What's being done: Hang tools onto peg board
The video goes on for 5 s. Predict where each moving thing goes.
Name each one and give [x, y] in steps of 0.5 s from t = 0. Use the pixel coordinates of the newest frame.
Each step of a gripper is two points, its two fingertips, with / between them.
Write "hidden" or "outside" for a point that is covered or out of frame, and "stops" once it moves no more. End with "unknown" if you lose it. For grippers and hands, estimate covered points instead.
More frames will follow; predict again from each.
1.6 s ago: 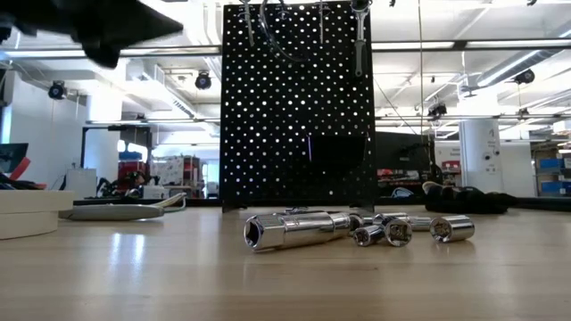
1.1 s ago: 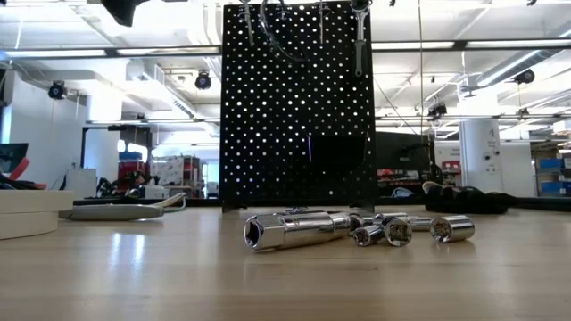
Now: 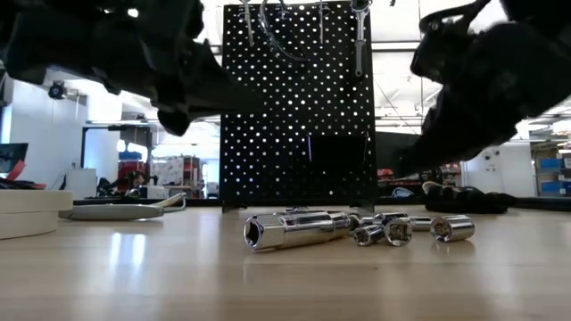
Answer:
robot's left gripper: [263, 104]/[263, 104] [254, 141]/[255, 140] [280, 188]/[284, 187] [300, 217]/[305, 218] [298, 169]/[298, 168] [274, 99]/[274, 99] [281, 74]/[281, 74] [297, 67]/[297, 67] [288, 84]/[288, 84] [272, 113]/[272, 113] [187, 186]/[186, 185]
robot's right gripper: [400, 170]/[398, 173] [396, 192]/[395, 192] [409, 193]/[407, 192] [393, 178]/[396, 176] [401, 121]/[401, 121] outside outside [405, 37]/[405, 37] [405, 122]/[405, 122] [363, 109]/[363, 109] [374, 101]/[374, 101]

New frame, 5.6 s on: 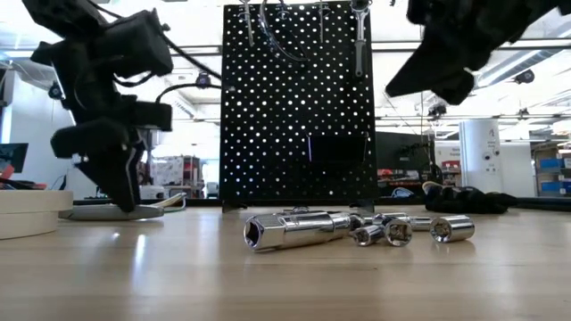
gray utility knife: [111, 212] [115, 212] [163, 165] [246, 80] [295, 43] [277, 41] [250, 87] [248, 107] [296, 80] [337, 76] [342, 86]
robot's left gripper: [135, 206]/[129, 210] [122, 225]/[118, 230] [167, 191]/[167, 191] [260, 69]/[263, 58] [304, 32]/[308, 21] [281, 18]/[283, 6] [256, 74]/[260, 64] [240, 103]/[244, 94] [302, 100]/[308, 89] [342, 44]/[349, 37] [348, 63]/[353, 63]
robot's right gripper: [390, 91]/[390, 91] [401, 80]/[401, 80] [411, 66]/[411, 67] [427, 39]/[427, 39] [464, 11]/[463, 12] [477, 6]/[477, 7] stops

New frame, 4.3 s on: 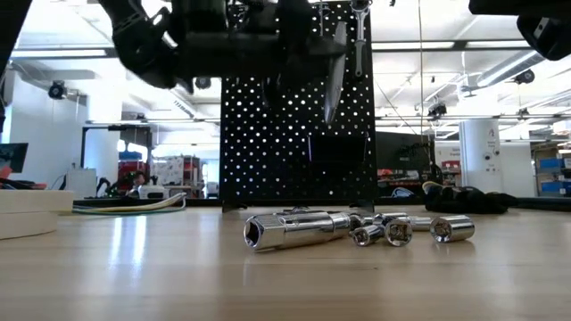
gray utility knife: [335, 72] [340, 82] [345, 92] [340, 116] [333, 122] [332, 129] [332, 136] stops
robot's left gripper: [338, 64]/[343, 53] [347, 38]/[352, 36] [349, 86]/[352, 89] [346, 108]/[349, 113] [336, 116]/[341, 119] [321, 121]/[323, 125] [310, 125]/[310, 126] [313, 121]/[315, 120] [324, 108]/[325, 107] [361, 107]/[362, 106] [301, 96]/[302, 94]
robot's right gripper: [475, 5]/[475, 6] [475, 8]/[475, 8] [475, 8]/[475, 8] [463, 15]/[463, 15] [460, 20]/[460, 21] stops

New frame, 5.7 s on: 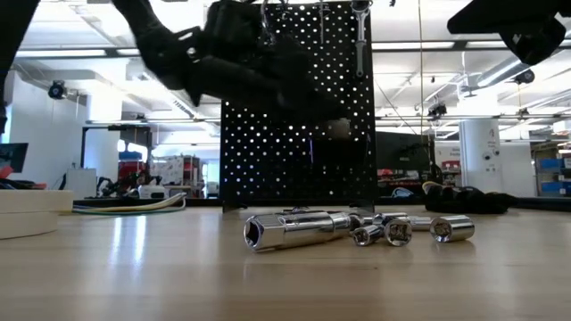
long chrome spark plug socket: [289, 231] [289, 231] [289, 231] [289, 231] [291, 231] [279, 230] [253, 204] [244, 141] [295, 67] [320, 95] hidden
robot's left gripper: [339, 119]/[342, 117] [360, 96]/[363, 93] [304, 82]/[305, 77] [269, 115]/[263, 107] [293, 197]/[298, 168] [276, 242]/[286, 240] [272, 257]/[273, 262] [269, 144]/[269, 144] [310, 62]/[314, 57] [334, 93]/[339, 88] [328, 109]/[341, 97]
robot's right gripper: [452, 27]/[452, 27] [452, 29]/[452, 29] [454, 34]/[454, 34] [456, 33]/[456, 34] [458, 33]/[458, 33] [459, 29]/[459, 30] [461, 33]/[461, 33] stops

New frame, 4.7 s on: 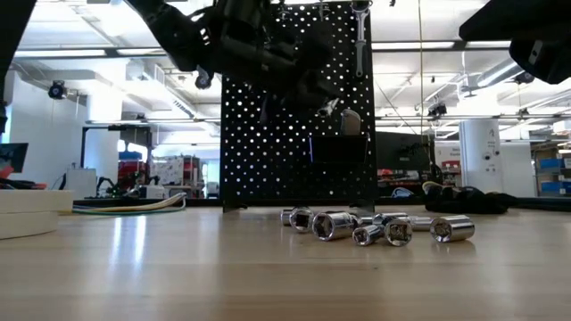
gray utility knife: [349, 135] [348, 135] [346, 136] [346, 136] hidden hidden hidden hidden [329, 138] stops
chrome deep socket: [302, 219] [302, 219] [302, 219] [302, 219] [300, 220] [298, 220] [294, 203] [288, 160] [281, 117] [305, 97] [319, 110]
small chrome socket: [291, 217] [291, 217] [291, 217] [291, 217] hidden hidden hidden hidden [305, 216] stops
robot's left gripper: [334, 102]/[339, 96] [326, 112]/[340, 99] [294, 107]/[301, 101] [287, 160]/[284, 163] [287, 185]/[301, 177] [305, 227]/[328, 215] [286, 235]/[302, 240] [293, 197]/[300, 199] [294, 97]/[301, 94] [314, 96]/[321, 93] [326, 108]/[332, 104]
robot's right gripper: [464, 34]/[464, 34] [464, 35]/[464, 36] [466, 39]/[466, 39] [465, 37]/[465, 38] [463, 38]/[463, 39] [469, 41]/[469, 42] [474, 39]/[474, 40] [476, 38]/[475, 39] [476, 38]/[476, 39] [482, 39]/[482, 39] [484, 43]/[484, 43]

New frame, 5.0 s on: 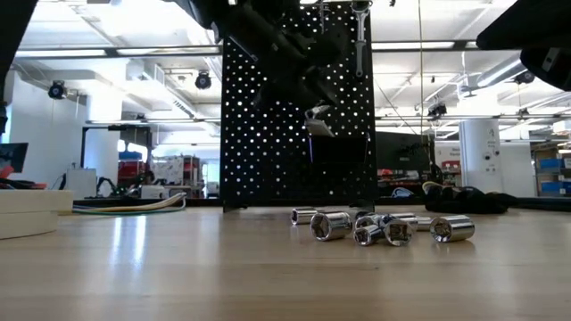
gray utility knife: [329, 138] [339, 136] [345, 136] [344, 136] [342, 136] [341, 136] [339, 136] [347, 138] stops
chrome deep socket: [319, 110] [322, 130] hidden hidden hidden hidden hidden hidden hidden hidden hidden
black pegboard with tools and bin: [299, 105] [299, 105] [299, 105] [299, 105] [299, 106] [300, 106] [300, 107] [310, 109] stops
robot's left gripper: [326, 108]/[332, 104] [329, 136]/[336, 132] [320, 123]/[339, 112] [298, 110]/[313, 108] [291, 165]/[297, 166] [293, 169]/[298, 168] [292, 192]/[295, 192] [308, 212]/[314, 214] [309, 212]/[315, 214] [283, 211]/[286, 213] [294, 201]/[300, 199]
robot's right gripper: [484, 43]/[484, 43] [484, 42]/[484, 43] [484, 42]/[484, 42] [489, 45]/[489, 45] [490, 46]/[489, 46] [489, 46]/[489, 47] [488, 46]/[488, 47] [449, 131]/[449, 131] [452, 142]/[452, 142] [458, 141]/[458, 141] [453, 133]/[453, 133]

